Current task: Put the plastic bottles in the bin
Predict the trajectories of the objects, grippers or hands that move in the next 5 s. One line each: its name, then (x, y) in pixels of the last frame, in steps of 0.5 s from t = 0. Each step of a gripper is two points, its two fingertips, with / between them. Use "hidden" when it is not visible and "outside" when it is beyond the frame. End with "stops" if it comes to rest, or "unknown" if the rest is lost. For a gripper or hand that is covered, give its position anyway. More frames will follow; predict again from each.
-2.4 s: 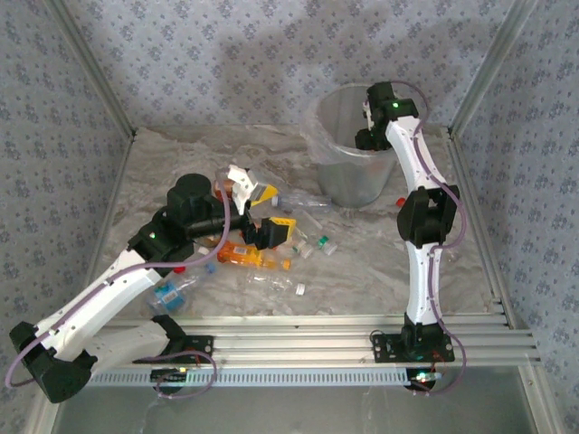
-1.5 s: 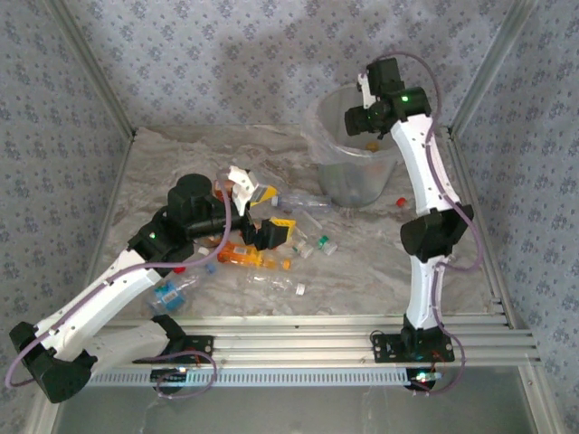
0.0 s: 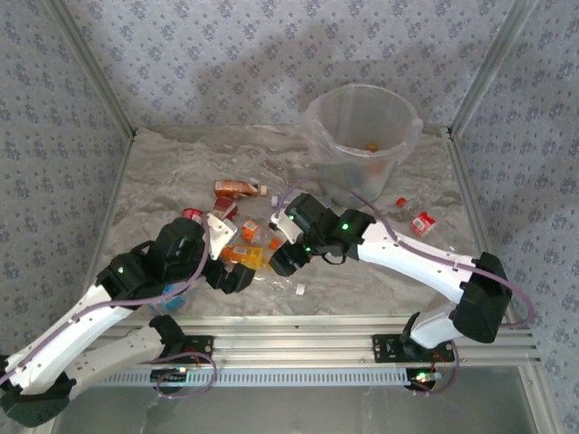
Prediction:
clear bottle with white cap: (273, 283) (273, 283) (273, 283) (272, 285) (273, 286) (287, 273) (311, 250) (334, 219) (355, 173) (367, 137) (375, 116)
robot's left gripper: (228, 245)/(253, 268) (220, 249)/(245, 273) (218, 250)/(243, 274) (218, 250)/(243, 273) (218, 249)/(243, 273) (222, 243)/(247, 267) (258, 208)/(282, 234) (294, 185)/(314, 213) (289, 190)/(309, 216) (276, 184)/(300, 210) (272, 181)/(297, 206)
robot's right gripper: (275, 264)/(293, 246) (266, 285)/(283, 264) (261, 292)/(277, 271) (264, 296)/(278, 274) (265, 293)/(276, 276) (276, 287)/(288, 274) (298, 258)/(314, 249) (326, 227)/(345, 222) (346, 174)/(365, 172) (360, 127)/(380, 129) (365, 108)/(383, 112)

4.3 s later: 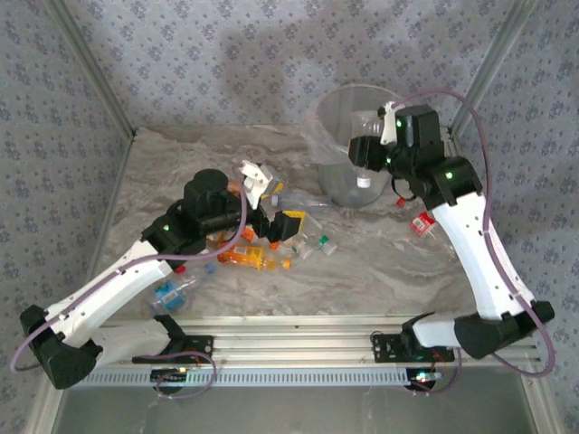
clear bottle with white cap: (365, 145) (372, 124) (379, 104) (375, 109) (365, 128) hidden hidden hidden hidden hidden hidden
robot's left gripper: (283, 187)/(304, 214) (272, 182)/(298, 206) (271, 181)/(297, 206) (272, 181)/(297, 206) (272, 182)/(297, 207) (273, 183)/(299, 208) (273, 184)/(298, 209) (284, 192)/(304, 221) (298, 207)/(314, 240) stops
robot's right gripper: (355, 146)/(375, 147) (364, 114)/(383, 117) (372, 100)/(389, 106) (363, 104)/(379, 110) (350, 127)/(365, 133) (340, 138)/(361, 145) (341, 131)/(365, 139) (349, 118)/(377, 121) (379, 166)/(412, 170) (410, 202)/(439, 222) (421, 206)/(446, 227)

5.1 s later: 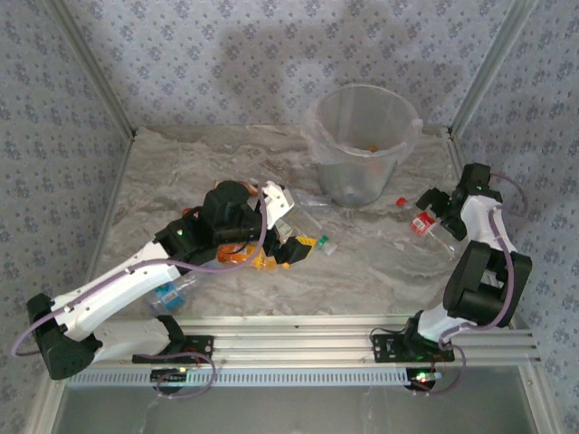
cola bottle with red cap: (429, 230) (426, 230) (414, 230) (403, 234) (400, 235) (404, 231) (420, 196) (420, 137) (383, 97) (365, 103) (357, 132)
robot's left gripper: (298, 208)/(314, 241) (298, 207)/(314, 241) (297, 208)/(314, 241) (297, 208)/(314, 241) (297, 209)/(314, 242) (297, 209)/(314, 242) (288, 201)/(307, 235) stops
robot's right gripper: (423, 207)/(448, 229) (423, 213)/(448, 234) (405, 219)/(432, 236) (394, 229)/(422, 242) (386, 242)/(411, 251) (389, 242)/(407, 249) (408, 208)/(425, 217) (408, 141)/(426, 148) (370, 103)/(388, 107) (354, 114)/(371, 117) (347, 135)/(371, 139)

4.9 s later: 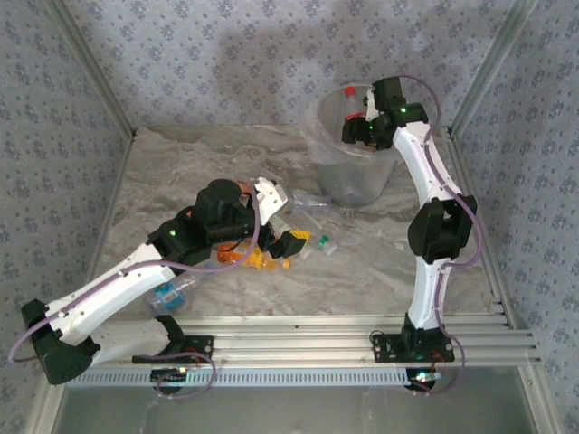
cola bottle with red cap: (356, 130) (358, 140) (359, 146) stops
clear bottle with pale label: (290, 237) (290, 237) (290, 237) (290, 237) (290, 237) (290, 237) (290, 237) (290, 237) (294, 227) (304, 204) (314, 182)
robot's left gripper: (289, 200)/(308, 233) (289, 200)/(308, 233) (285, 198)/(304, 231) (268, 207)/(293, 234) (222, 237)/(254, 250) (210, 249)/(240, 267) (212, 251)/(240, 270) (211, 251)/(239, 271) (211, 249)/(239, 269) (223, 213)/(252, 232) (250, 180)/(281, 184)
robot's right gripper: (348, 137)/(370, 140) (351, 116)/(379, 119) (335, 154)/(364, 150) (336, 218)/(363, 209) (306, 244)/(330, 232) (292, 241)/(306, 234) (290, 242)/(303, 233) (292, 251)/(306, 242) (294, 252)/(305, 244) (294, 241)/(304, 235) (303, 222)/(315, 215)

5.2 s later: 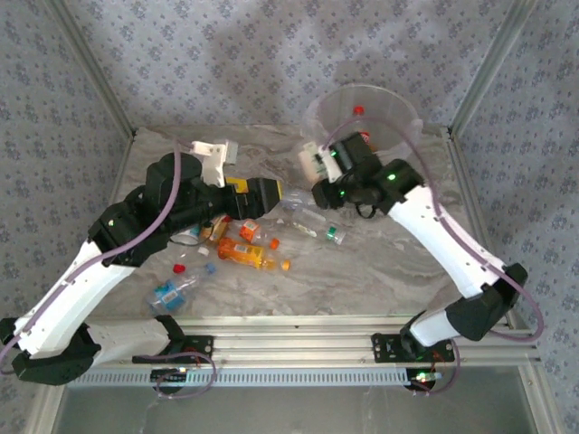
clear bottle with pale label: (318, 173) (333, 142) (348, 112) (345, 109) (347, 119) (348, 140) hidden (346, 145) stops
robot's left gripper: (247, 184)/(278, 186) (249, 187)/(278, 187) (247, 187)/(275, 187) (243, 186)/(271, 187) (242, 186)/(270, 187) (241, 186)/(269, 187) (238, 184)/(265, 185) (238, 184)/(266, 188) (260, 191)/(287, 213) (261, 206)/(289, 225) (261, 199)/(289, 219)
robot's right gripper: (319, 196)/(332, 190) (341, 163)/(355, 161) (347, 136)/(361, 135) (337, 128)/(350, 127) (342, 138)/(358, 137) (340, 138)/(363, 137) (337, 133)/(363, 130) (326, 191)/(351, 182) (322, 224)/(346, 213) (318, 232)/(342, 219) (312, 230)/(333, 216)

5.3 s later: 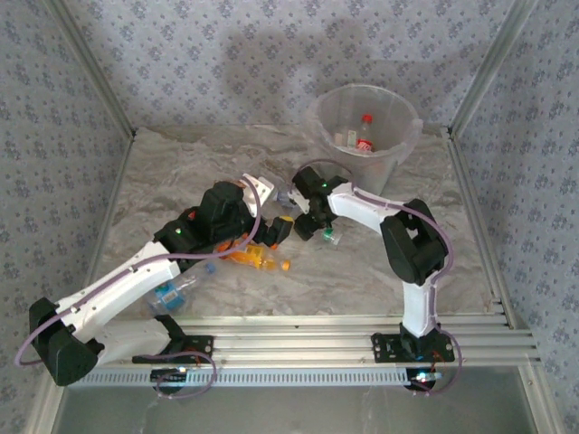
clear bottle with green neck band: (313, 224) (310, 224) (308, 224) (309, 214) (330, 175) (362, 124) (372, 110) (382, 129) (384, 145) stops
robot's right gripper: (305, 232)/(323, 218) (298, 233)/(315, 218) (297, 232)/(309, 221) (294, 216)/(308, 207) (315, 174)/(331, 169) (354, 108)/(372, 107) (363, 101)/(382, 101) (375, 124)/(394, 125) (372, 122)/(401, 124) (378, 116)/(410, 118) (334, 187)/(363, 179)

